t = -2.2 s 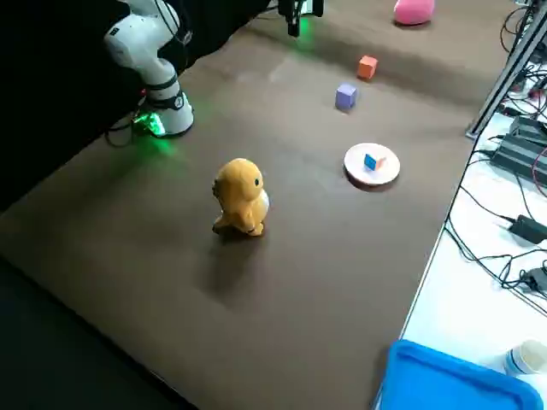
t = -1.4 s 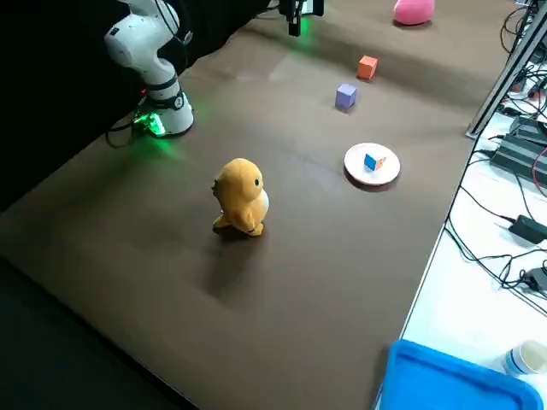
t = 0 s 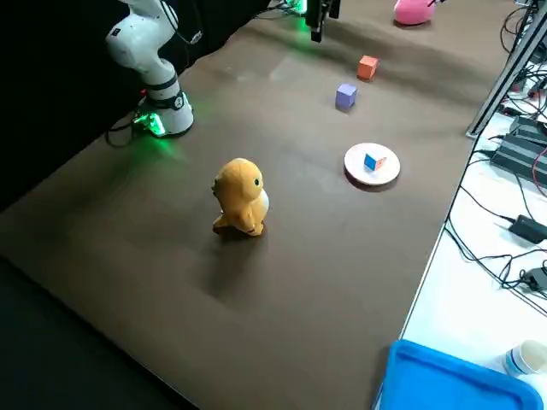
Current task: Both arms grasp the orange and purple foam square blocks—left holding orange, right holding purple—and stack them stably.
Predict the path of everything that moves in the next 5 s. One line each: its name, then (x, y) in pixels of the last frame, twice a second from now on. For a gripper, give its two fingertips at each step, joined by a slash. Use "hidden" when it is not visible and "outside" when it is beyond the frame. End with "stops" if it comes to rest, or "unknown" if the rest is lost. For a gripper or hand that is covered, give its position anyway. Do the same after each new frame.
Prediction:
left gripper: (315, 41)/(333, 18) (332, 50)/(343, 25) (352, 56)/(352, 34) (372, 62)/(362, 44) (379, 68)/(366, 52) (367, 77)/(359, 59) (356, 90)/(355, 70) (345, 103)/(352, 81) (338, 108)/(351, 86) (341, 102)/(350, 89) (340, 102)/(348, 90)
right gripper: outside (396, 23)/(420, 29) (382, 25)/(408, 35) (364, 28)/(393, 42) (354, 37)/(385, 52) (355, 53)/(385, 64) (356, 58)/(383, 68) (356, 63)/(382, 71) (356, 65)/(380, 73) (359, 66)/(376, 72) (359, 67)/(375, 73)

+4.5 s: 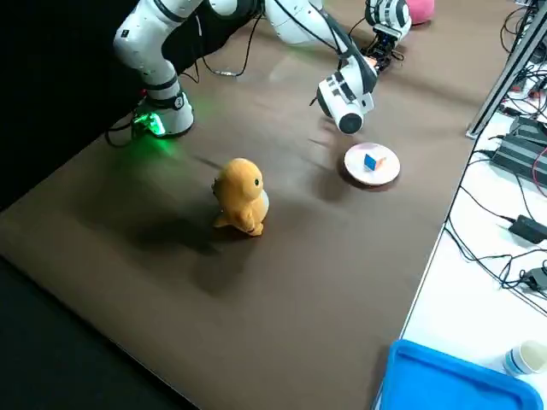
left gripper: (341, 102)/(350, 90) (339, 102)/(348, 90) (340, 101)/(349, 89) (342, 99)/(350, 87) (351, 89)/(359, 77) (357, 81)/(365, 70) (359, 77)/(368, 65) (362, 72)/(370, 60) stops
right gripper: (359, 66)/(375, 72) (359, 67)/(375, 73) (357, 73)/(373, 79) (355, 79)/(371, 85) stops

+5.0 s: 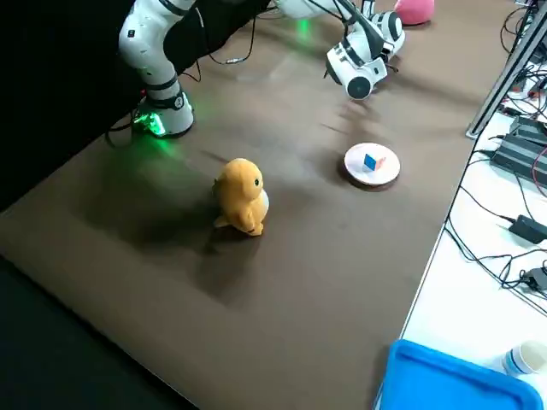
left gripper: (362, 71)/(370, 60) (362, 71)/(370, 60) (362, 71)/(370, 60) (361, 71)/(370, 60) (361, 72)/(370, 61) (360, 73)/(370, 61) (358, 77)/(372, 60) (358, 81)/(372, 61) (359, 86)/(370, 65) (369, 90)/(374, 68) (383, 97)/(384, 71)
right gripper: (354, 80)/(370, 86) (354, 80)/(370, 86) (354, 80)/(370, 86) (354, 80)/(370, 86) (354, 80)/(370, 86) (353, 80)/(371, 86) (351, 79)/(374, 88) (352, 77)/(377, 87) (353, 76)/(380, 87) (358, 72)/(385, 84) (368, 63)/(395, 77)

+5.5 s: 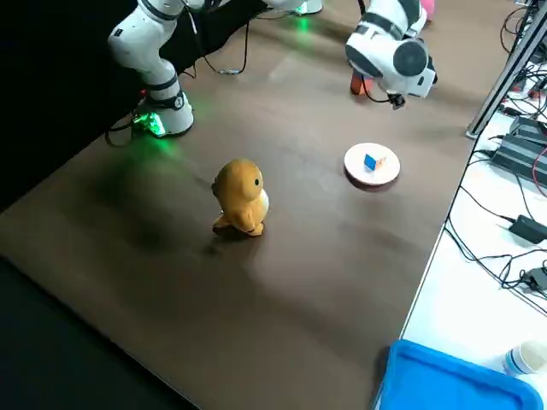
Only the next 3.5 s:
left gripper: (397, 107)/(401, 76) (388, 80)/(392, 50) (366, 51)/(372, 22) (342, 38)/(354, 11) (323, 37)/(340, 13) (304, 35)/(327, 15) (294, 36)/(319, 16) (289, 38)/(315, 18)
right gripper: (382, 50)/(409, 64) (397, 31)/(424, 44) (411, 11)/(431, 24) outside outside outside outside outside

